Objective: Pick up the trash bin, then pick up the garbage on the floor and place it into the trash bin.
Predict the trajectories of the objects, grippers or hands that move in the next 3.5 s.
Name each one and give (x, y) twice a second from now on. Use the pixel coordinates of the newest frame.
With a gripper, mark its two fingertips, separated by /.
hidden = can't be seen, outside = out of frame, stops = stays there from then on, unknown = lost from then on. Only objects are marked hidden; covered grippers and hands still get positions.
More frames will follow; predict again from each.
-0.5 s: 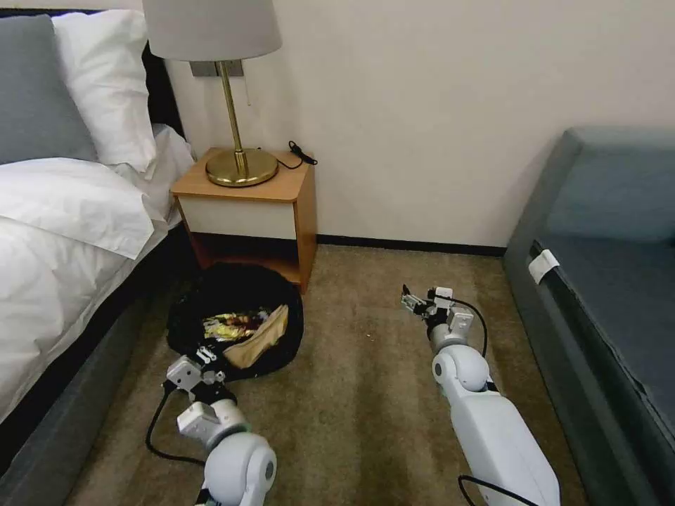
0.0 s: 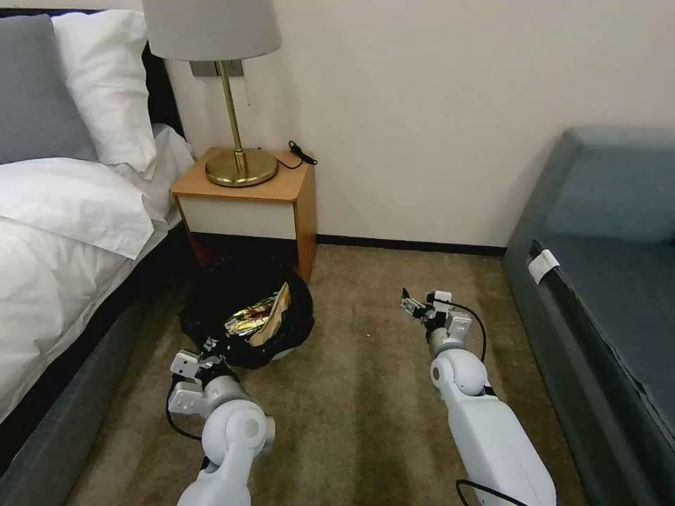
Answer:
trash bin with black liner: (247, 312) (254, 321) (262, 330) (266, 329) (273, 327) stops
robot's left gripper: (206, 339)/(207, 337) (212, 350)/(212, 349) (220, 355)/(223, 346) (212, 368)/(223, 338) (198, 371)/(218, 335) (180, 357)/(215, 328) (189, 343)/(237, 331) (201, 334)/(250, 328)

